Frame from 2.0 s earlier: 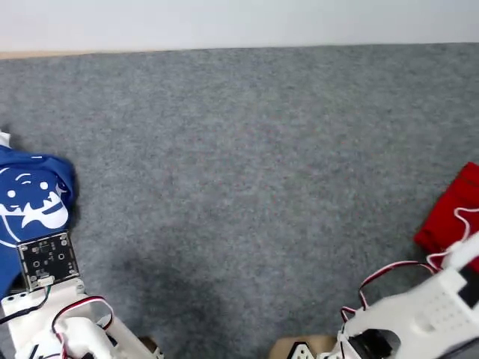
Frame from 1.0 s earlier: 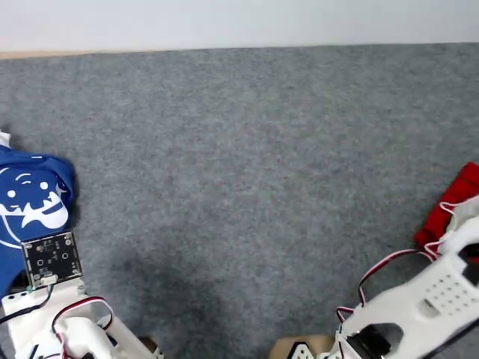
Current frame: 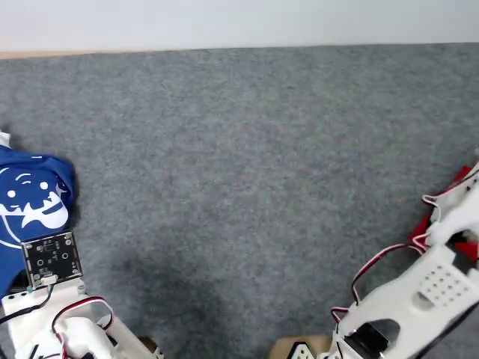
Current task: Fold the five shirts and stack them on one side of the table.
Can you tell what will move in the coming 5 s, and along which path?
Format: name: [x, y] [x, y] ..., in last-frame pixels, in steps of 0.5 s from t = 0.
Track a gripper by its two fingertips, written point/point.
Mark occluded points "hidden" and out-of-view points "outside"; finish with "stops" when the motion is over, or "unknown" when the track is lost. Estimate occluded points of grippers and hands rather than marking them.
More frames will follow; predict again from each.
left gripper: [31, 268]/[37, 268] [31, 268]/[37, 268] [31, 268]/[37, 268] [31, 268]/[37, 268] [31, 268]/[37, 268] [31, 268]/[37, 268] [30, 266]/[37, 266] [22, 254]/[33, 252] [7, 230]/[27, 223] [5, 226]/[33, 212] [17, 216]/[26, 211]
right gripper: [448, 224]/[454, 229] [448, 218]/[454, 222] [448, 214]/[454, 218] outside outside outside outside [450, 218]/[457, 221] [415, 234]/[421, 236] [400, 241]/[407, 242] [400, 241]/[407, 242]

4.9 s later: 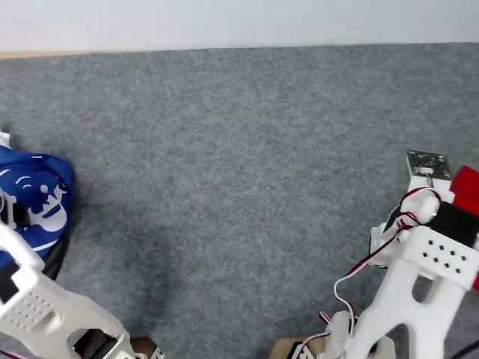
blue shirt with white print: [28, 210] [31, 196] [136, 183] [179, 177] [179, 177] [179, 177] [179, 177] [179, 177] [164, 170] [169, 141] [193, 154]
left gripper: [16, 226]/[25, 220] [21, 178]/[28, 175] [121, 151]/[128, 151] [132, 130]/[157, 132] [96, 176]/[131, 176] [94, 211]/[121, 210] [108, 210]/[126, 210] [123, 210]/[131, 209] [108, 152]/[114, 152] [108, 51]/[115, 53] [155, 44]/[164, 49]
right gripper: [400, 241]/[407, 242] [400, 241]/[407, 242] [400, 241]/[407, 242] [400, 241]/[407, 242] [400, 241]/[407, 242] [400, 241]/[407, 242] [400, 241]/[407, 242] [400, 241]/[407, 242] [400, 241]/[407, 242] [396, 246]/[403, 247] [393, 248]/[400, 249]

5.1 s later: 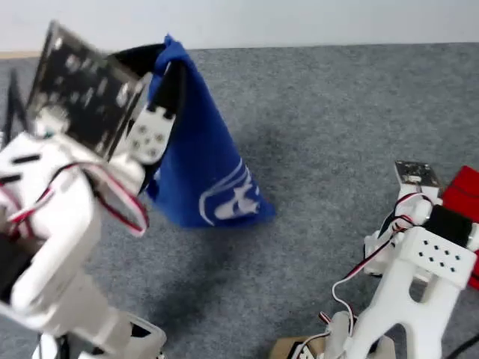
blue shirt with white print: [199, 159] [201, 211] [190, 237] [175, 246] [168, 254] [161, 263] [163, 259] [168, 253] [186, 237] [214, 215] [217, 222]
left gripper: [166, 48]/[176, 54] [150, 148]/[158, 153] [112, 212]/[119, 217] [77, 243]/[83, 248] [68, 262]/[73, 267] [59, 280]/[63, 285] [56, 284]/[61, 288] [56, 283]/[60, 287] [68, 266]/[73, 271] [90, 238]/[96, 243] [93, 243]/[99, 248]
right gripper: [392, 248]/[399, 250] [361, 238]/[368, 237] [335, 212]/[345, 210] [302, 194]/[313, 190] [251, 202]/[264, 195] [200, 209]/[215, 200] [209, 190]/[221, 182] [233, 163]/[241, 159] [288, 145]/[294, 144] [364, 133]/[370, 134] [313, 148]/[324, 146]

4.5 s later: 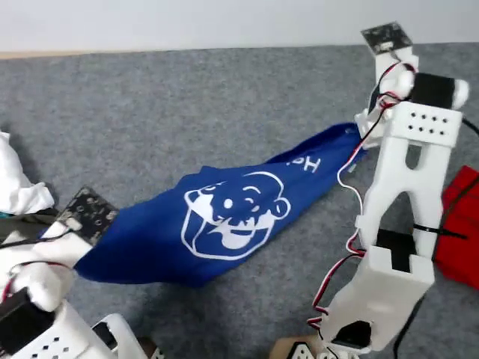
blue shirt with white print: [214, 215] [217, 222] [219, 228] [222, 234] [222, 234] [222, 234] [222, 234] [222, 234] [222, 221] [232, 179] [232, 179]
left gripper: [90, 238]/[96, 243] [93, 243]/[99, 248] [96, 248]/[102, 253] [100, 253]/[105, 258] [100, 253]/[105, 258] [100, 253]/[105, 258] [100, 254]/[105, 260] [100, 255]/[106, 260] [98, 252]/[103, 257] [81, 203]/[87, 208] [76, 197]/[82, 202]
right gripper: [364, 133]/[370, 134] [313, 148]/[324, 146] [263, 163]/[278, 157] [213, 178]/[232, 169] [208, 191]/[226, 182] [207, 189]/[218, 183] [204, 187]/[214, 182] [216, 181]/[222, 178] [257, 147]/[263, 144] [326, 107]/[332, 106] [338, 105]/[344, 105]

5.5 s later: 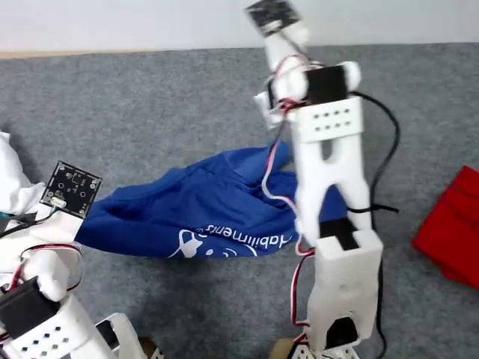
blue shirt with white print: [219, 207] [216, 212] [210, 216] [210, 214] [210, 207] [210, 214] [210, 214] [213, 206] [220, 182] [216, 197] [215, 211]
left gripper: [79, 208]/[85, 212] [84, 228]/[90, 232] [79, 244]/[85, 247] [77, 244]/[83, 247] [77, 244]/[83, 247] [76, 242]/[82, 245] [77, 242]/[83, 245] [71, 236]/[77, 239] [47, 215]/[55, 217] [52, 221]/[59, 223] [64, 231]/[70, 234]
right gripper: [277, 123]/[298, 117] [201, 179]/[220, 171] [186, 193]/[202, 184] [201, 180]/[207, 177] [223, 152]/[231, 148] [212, 172]/[227, 165] [210, 173]/[219, 169] [224, 152]/[230, 149] [271, 110]/[277, 107] [289, 154]/[295, 152] [283, 225]/[290, 222]

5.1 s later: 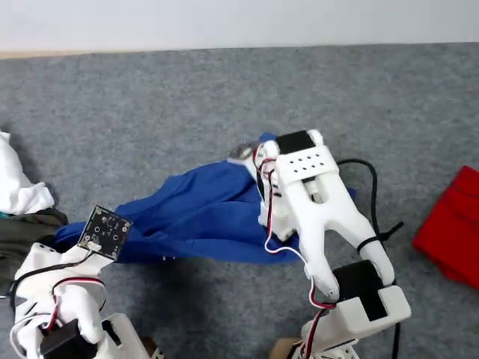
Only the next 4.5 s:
blue shirt with white print: [216, 213] [219, 221] [219, 223] [219, 223] [219, 223] [219, 223] [219, 223] [219, 223] [213, 208] [210, 187]
left gripper: [66, 233]/[72, 236] [73, 240]/[79, 243] [80, 245]/[86, 248] [80, 245]/[86, 248] [80, 245]/[86, 248] [80, 246]/[86, 249] [80, 246]/[86, 249] [80, 246]/[86, 249] [52, 218]/[59, 221] [25, 165]/[34, 168]
right gripper: [281, 239]/[289, 237] [265, 231]/[283, 223] [258, 259]/[277, 250] [258, 260]/[274, 253] [260, 259]/[271, 254] [263, 259]/[269, 256] [263, 259]/[269, 256] [263, 260]/[269, 257] [277, 217]/[283, 214] [323, 191]/[329, 188]

